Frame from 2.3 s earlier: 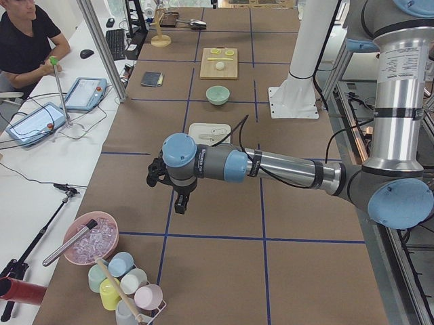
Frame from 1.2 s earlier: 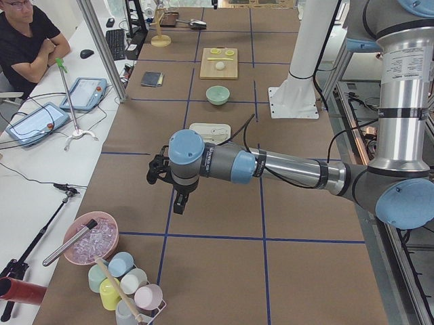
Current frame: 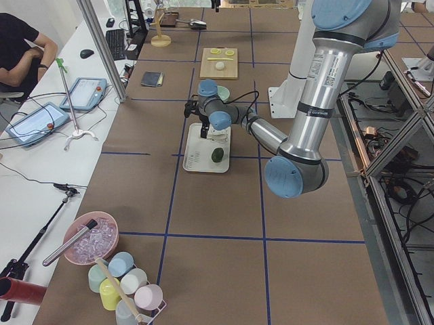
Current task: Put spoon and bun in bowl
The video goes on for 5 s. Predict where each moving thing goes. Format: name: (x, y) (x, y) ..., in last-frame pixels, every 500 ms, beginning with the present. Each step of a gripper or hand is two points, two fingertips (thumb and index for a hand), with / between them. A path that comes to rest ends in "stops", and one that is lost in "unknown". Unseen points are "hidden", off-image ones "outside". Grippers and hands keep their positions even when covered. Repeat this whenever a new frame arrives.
white spoon: (211, 137) (211, 137) (211, 137) (210, 132) (209, 121) (209, 100) (210, 89) hidden hidden hidden hidden
hand on the left: (37, 48)/(43, 51) (41, 46)/(46, 49) (45, 44)/(49, 46) (47, 44)/(50, 43) stops
robot's left gripper: (205, 137)/(209, 124) (206, 142)/(210, 130) (208, 143)/(212, 132) (209, 137)/(210, 134) (206, 122)/(207, 119) (205, 96)/(206, 94) (207, 90)/(208, 88) (207, 94)/(209, 87) (203, 105)/(206, 94) (198, 115)/(202, 104) (196, 117)/(200, 105)
robot's right gripper: (219, 13)/(215, 10) (219, 15)/(216, 11) (220, 15)/(216, 11) (220, 15)/(216, 11) (220, 15)/(216, 12) (220, 15)/(216, 12) (220, 16)/(216, 12) (220, 20)/(217, 17) (219, 38)/(217, 34) (220, 57)/(221, 53) (223, 65)/(224, 59)

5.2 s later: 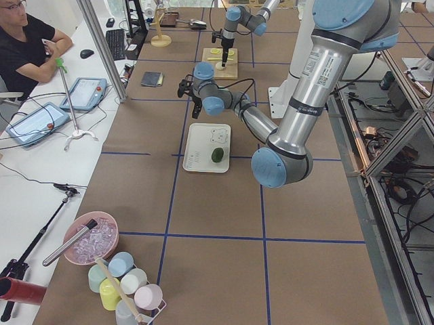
white round bun: (220, 66) (220, 66) (220, 66) (220, 66) (219, 68) (218, 70) hidden hidden (221, 97) stops
robot's left gripper: (196, 118)/(200, 106) (196, 118)/(201, 106) (196, 118)/(200, 106) (196, 118)/(200, 106) (196, 118)/(200, 106) (195, 123)/(199, 110) (194, 127)/(199, 115) (193, 127)/(199, 115) (191, 132)/(197, 120) (177, 159)/(186, 147) (157, 201)/(174, 186)
robot's right gripper: (224, 67)/(225, 60) (224, 68)/(225, 62) (222, 68)/(223, 62) (222, 67)/(222, 65) (221, 67)/(221, 66) (218, 75)/(218, 74) (221, 91)/(221, 91) (221, 95)/(221, 94) (217, 88)/(219, 82) (214, 57)/(215, 50) (210, 23)/(209, 17)

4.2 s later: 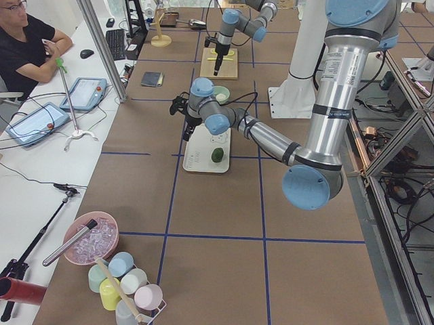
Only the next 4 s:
robot's left gripper: (186, 141)/(193, 129) (167, 176)/(179, 165) (164, 211)/(180, 192) (178, 218)/(188, 195) (185, 224)/(193, 201) (184, 228)/(192, 205) (181, 226)/(190, 204) (184, 231)/(192, 208) (182, 232)/(191, 208)
robot's right gripper: (216, 75)/(218, 69) (211, 41)/(211, 35) (213, 13)/(211, 8) (217, 6)/(216, 1) (217, 7)/(217, 2) (218, 7)/(217, 2) (218, 8)/(217, 3) (216, 8)/(215, 2) (215, 7)/(214, 2)

